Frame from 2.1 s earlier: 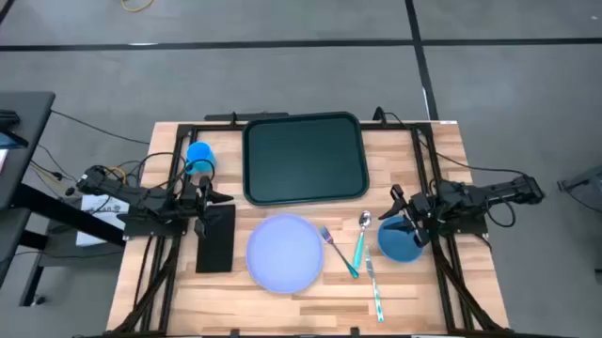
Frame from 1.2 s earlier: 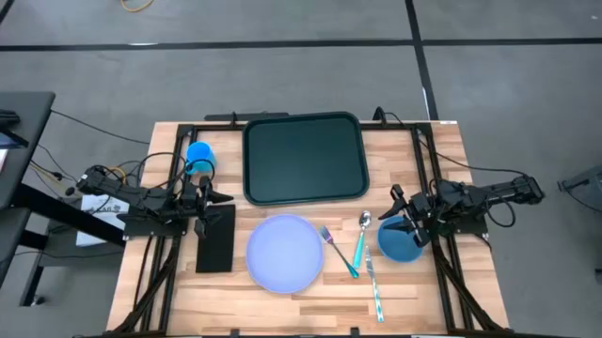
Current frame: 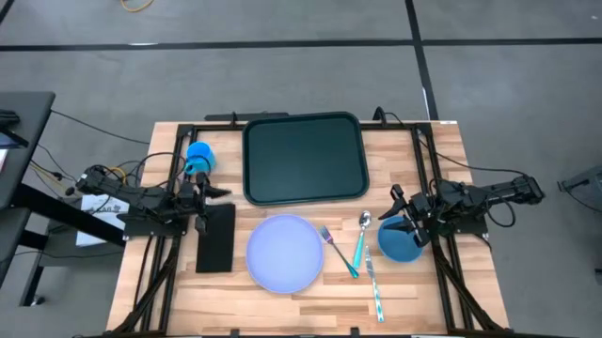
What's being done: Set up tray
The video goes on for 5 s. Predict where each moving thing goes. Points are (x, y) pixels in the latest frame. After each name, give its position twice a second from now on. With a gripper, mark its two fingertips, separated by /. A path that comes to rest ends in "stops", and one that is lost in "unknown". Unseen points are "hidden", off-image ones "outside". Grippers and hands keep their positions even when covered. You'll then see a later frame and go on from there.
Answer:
robot's left gripper: (231, 192)/(232, 202) (218, 165)/(223, 173) (210, 148)/(218, 157) (197, 133)/(207, 142) (190, 129)/(200, 136) (183, 150)/(191, 157) (181, 164)/(187, 172) (186, 165)/(192, 172) (186, 163)/(192, 171) (185, 160)/(191, 168) (204, 156)/(208, 165)

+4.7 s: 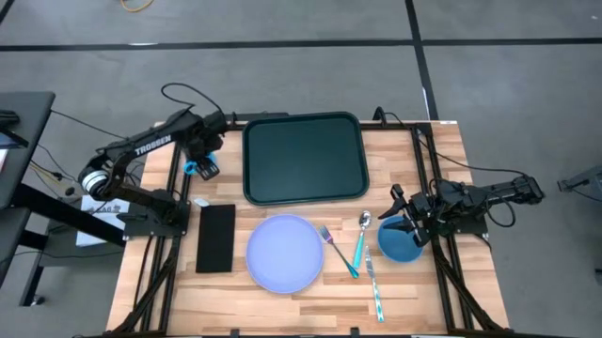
blue mug: (199, 158) (199, 158) (199, 158) (199, 158) (199, 155) (200, 146) (225, 131) (247, 130) (253, 130) stops
robot's left gripper: (196, 160)/(202, 168) (205, 157)/(209, 165) (203, 157)/(208, 166) (206, 157)/(210, 164) (208, 160)/(208, 161) (208, 151)/(209, 151) (231, 137)/(231, 137) (250, 136)/(250, 136) (255, 136)/(255, 136) stops

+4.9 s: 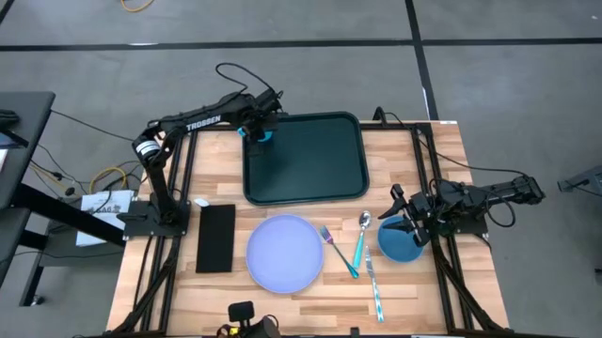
robot's left gripper: (259, 135)/(259, 135) (257, 137)/(257, 137) (259, 137)/(259, 137) (259, 135)/(259, 138) (257, 136)/(258, 138) (256, 133)/(257, 142) (253, 130)/(255, 143) (271, 207)/(268, 221) (269, 243)/(264, 258) (260, 264)/(254, 279) (261, 269)/(255, 282)

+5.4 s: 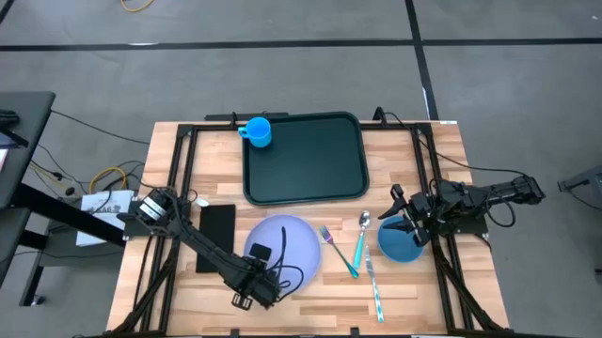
lavender plate: (282, 253) (265, 242) (289, 219) (307, 173) (307, 163) (301, 159) stops
robot's left gripper: (258, 272)/(255, 281) (252, 278)/(252, 278) (272, 252)/(272, 252) (291, 206)/(291, 206) (294, 193)/(294, 193) (290, 188)/(290, 188) (290, 190)/(290, 190) (287, 186)/(287, 186) stops

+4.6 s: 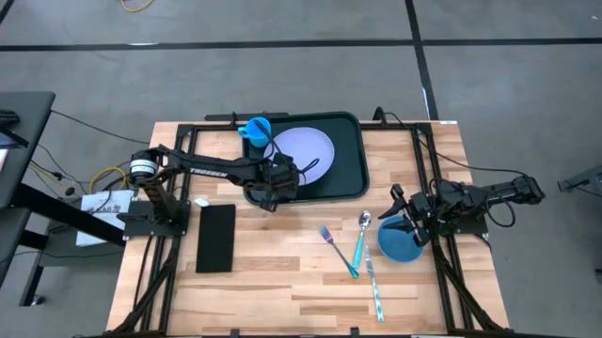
robot's left gripper: (286, 183)/(286, 183) (285, 183)/(285, 183) (285, 182)/(284, 186) (279, 182)/(277, 189) (252, 197)/(251, 204) (290, 215)/(286, 222) (255, 204)/(254, 213) (232, 206)/(231, 214) stops
robot's right gripper: (382, 227)/(379, 219) (382, 227)/(379, 219) (382, 227)/(379, 219) (382, 227)/(379, 219) (382, 227)/(379, 219) (382, 227)/(379, 219) (382, 227)/(379, 219) (384, 225)/(381, 217) (417, 204)/(412, 196) (389, 190)/(391, 185) (392, 213)/(394, 207)

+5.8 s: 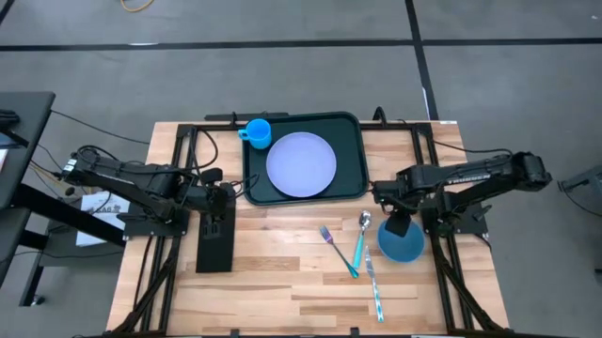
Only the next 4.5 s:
blue bowl: (401, 239) (397, 239) (379, 220) (359, 211) (350, 212) (347, 218) (344, 217) (338, 210) stops
robot's left gripper: (232, 204)/(232, 212) (233, 204)/(233, 212) (234, 205)/(234, 213) (268, 197)/(267, 205) (299, 207)/(295, 213) (315, 205)/(312, 209) (317, 213)/(313, 216) (311, 209)/(306, 211) (314, 208)/(309, 208) (316, 214)/(311, 213)
robot's right gripper: (399, 222)/(402, 216) (399, 221)/(400, 220) (384, 206)/(384, 206) (365, 191)/(365, 191) (350, 193)/(350, 193) (350, 201)/(350, 201) (345, 187)/(345, 187) stops

